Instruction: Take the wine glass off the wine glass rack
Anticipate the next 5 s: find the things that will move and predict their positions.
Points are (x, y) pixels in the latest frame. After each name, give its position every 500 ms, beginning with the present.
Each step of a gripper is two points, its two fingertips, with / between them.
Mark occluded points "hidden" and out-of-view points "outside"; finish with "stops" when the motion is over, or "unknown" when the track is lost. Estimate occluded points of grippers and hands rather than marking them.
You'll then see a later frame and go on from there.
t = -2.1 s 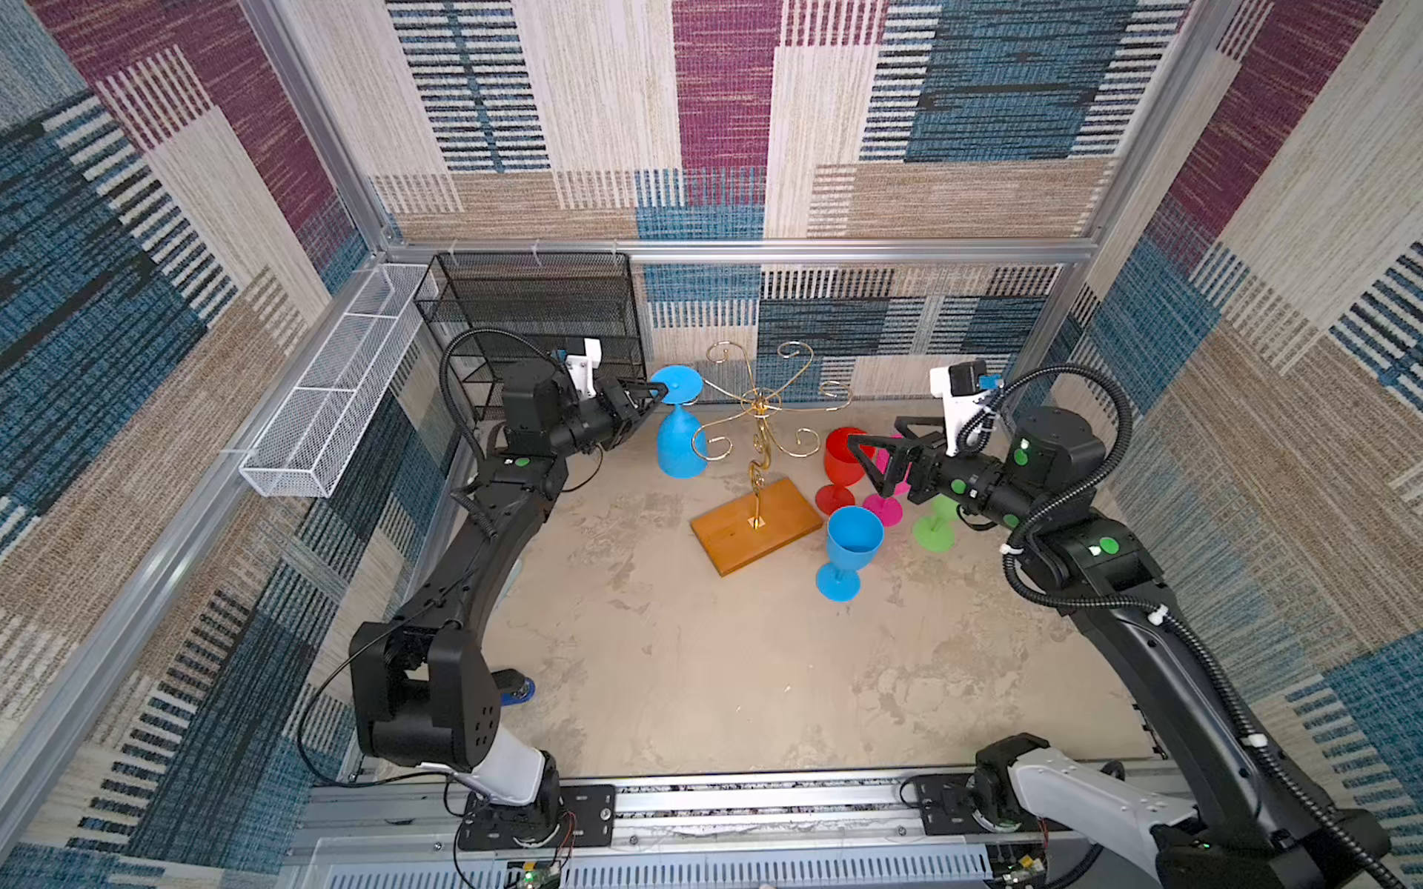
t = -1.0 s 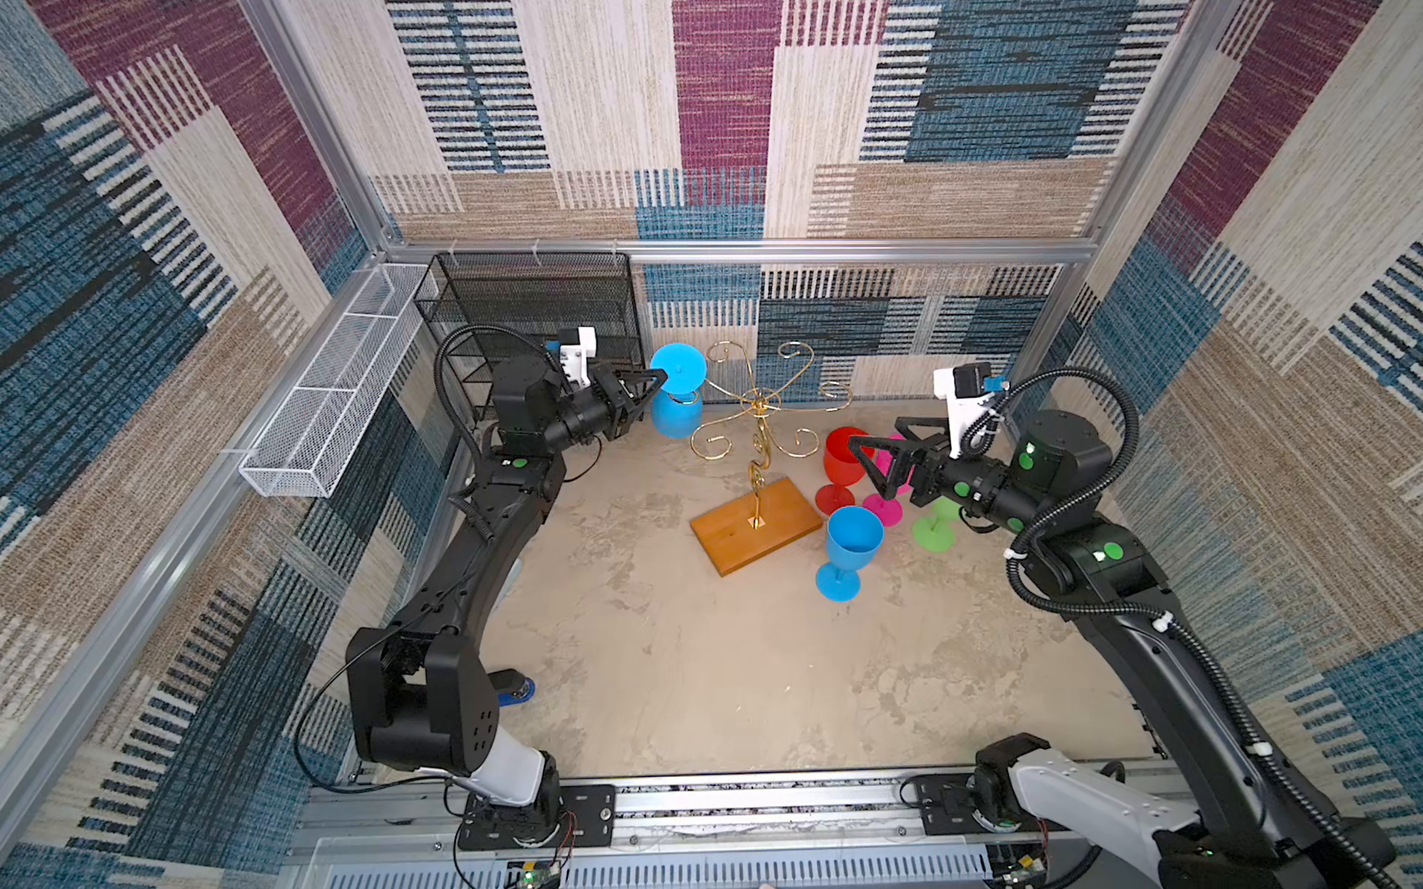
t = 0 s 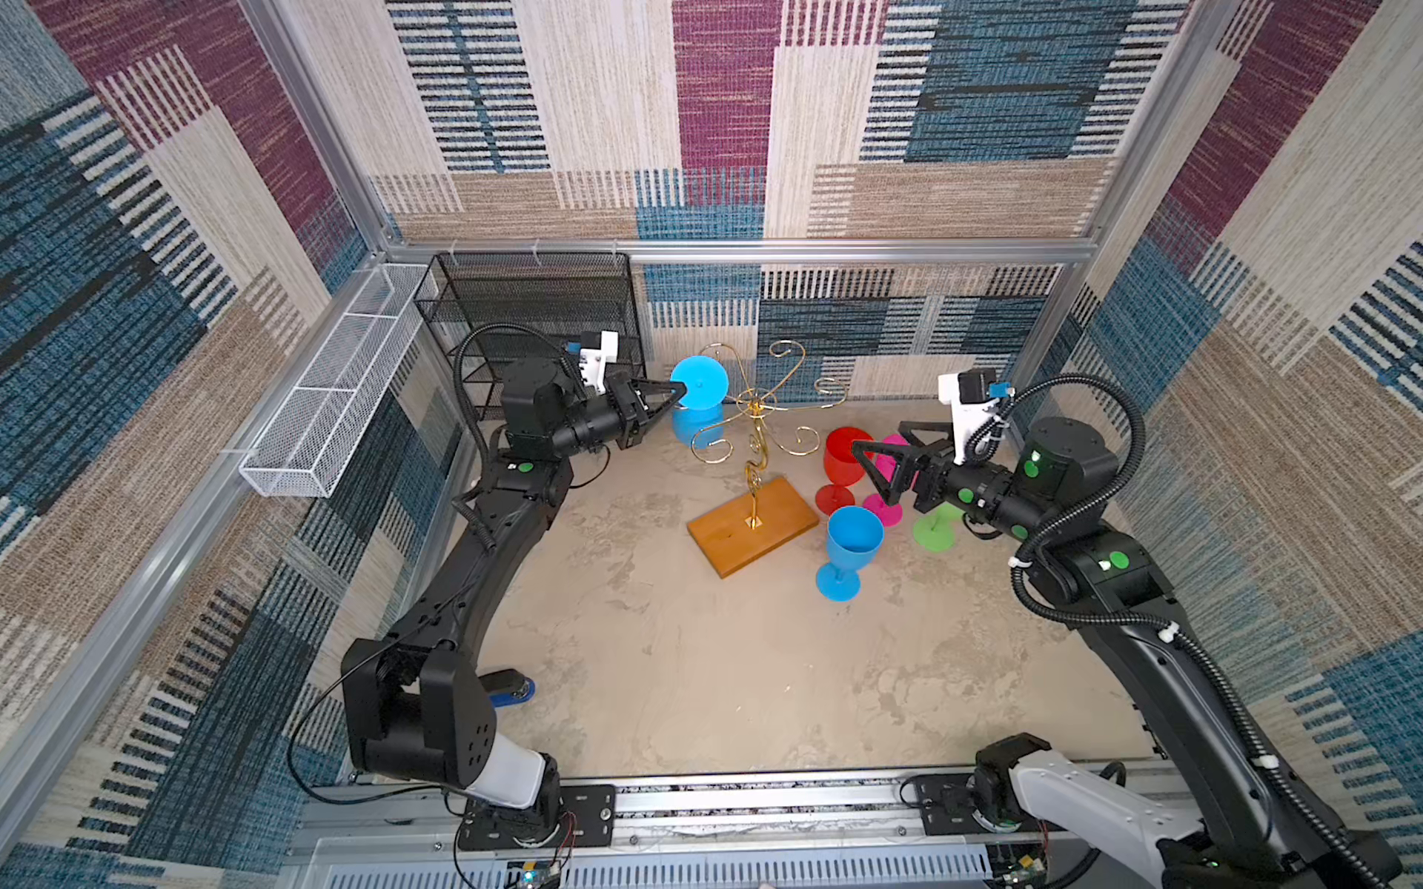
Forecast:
blue plastic wine glass: (698, 400) (643, 417) (584, 393) (573, 324) (638, 316) (690, 324) (695, 325) (703, 327) (728, 328) (749, 340) (746, 372)
robot's left gripper: (684, 389)/(685, 388) (666, 415)/(666, 414) (553, 401)/(553, 400) (535, 320)/(535, 319) (609, 313)/(608, 312) (650, 317)/(650, 316) (653, 318)/(652, 317) (655, 318)/(654, 317) (664, 318)/(647, 297) (625, 312)/(637, 328) (656, 331)/(680, 369)
robot's right gripper: (854, 445)/(898, 427) (857, 448)/(901, 430) (858, 438)/(905, 418) (806, 392)/(853, 350) (714, 405)/(757, 336) (690, 378)/(738, 313) (684, 369)/(736, 311) (691, 359)/(727, 320) (708, 366)/(744, 327) (744, 381)/(782, 345) (741, 417)/(774, 383)

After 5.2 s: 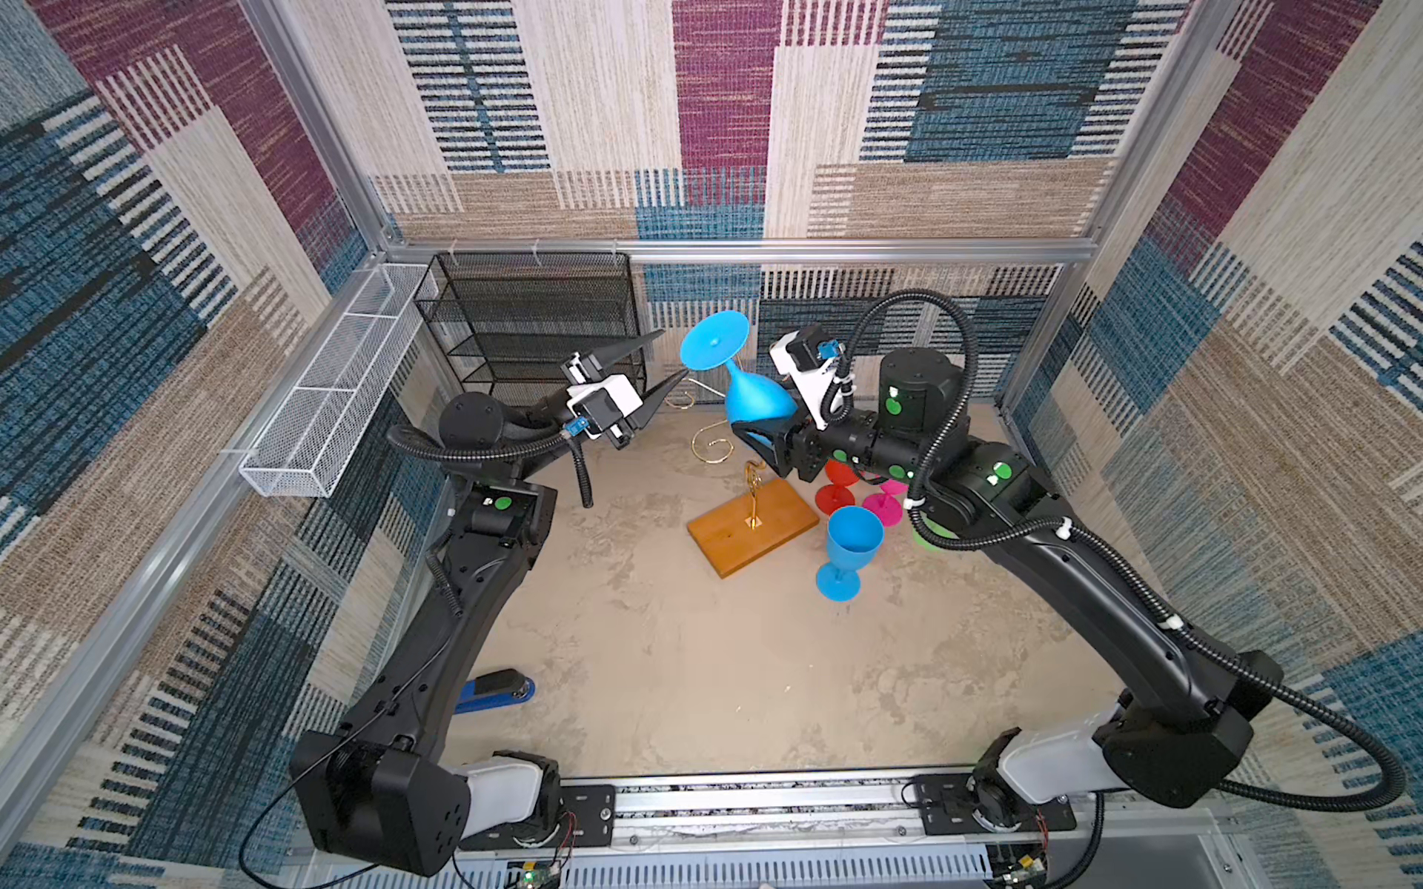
blue plastic wine glass: (745, 382) (732, 396) (728, 396) (713, 394) (698, 393) (700, 396) (709, 396) (726, 416) (710, 578) (747, 607) (751, 622)
robot's left gripper: (662, 332)/(685, 369) (681, 356)/(684, 361) (671, 356)/(672, 359) (618, 361)/(621, 363) (613, 376)/(615, 377) (619, 384)/(621, 385) (597, 376)/(635, 400) (492, 391)/(558, 397) (468, 409)/(530, 403) stops
robot's right gripper: (734, 427)/(766, 392) (717, 439)/(746, 405) (718, 452)/(759, 402) (791, 459)/(833, 403) (768, 426)/(804, 383) (739, 386)/(746, 377) (758, 377)/(760, 375) (770, 400)/(773, 398) (744, 553)/(746, 550) (773, 590)/(776, 588) (777, 607)/(779, 605)

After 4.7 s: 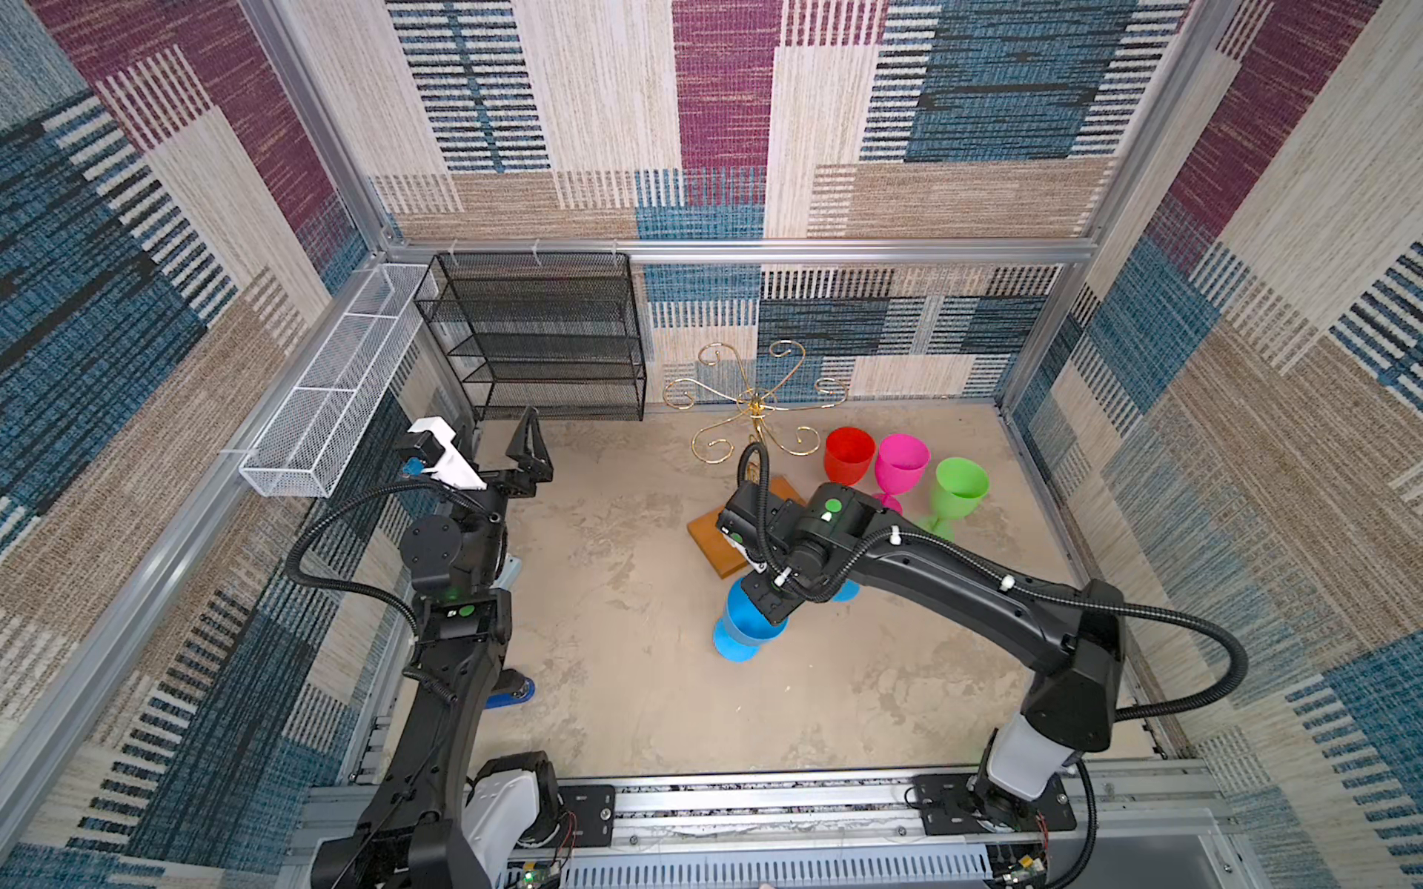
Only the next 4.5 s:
robot's left gripper: (467, 416)/(530, 410) (469, 422)/(532, 416) (470, 427)/(533, 421) (482, 476)/(544, 467) (512, 527)/(570, 516) (523, 548)/(581, 540) (523, 556)/(582, 550) (536, 555)/(592, 553) (526, 556)/(583, 551) (552, 550)/(606, 556)
robot's right gripper: (772, 597)/(775, 595) (766, 609)/(782, 595) (759, 549)/(808, 520) (854, 492)/(916, 480) (901, 491)/(961, 494) (897, 526)/(954, 531) (902, 526)/(961, 528) (912, 523)/(973, 524) stops

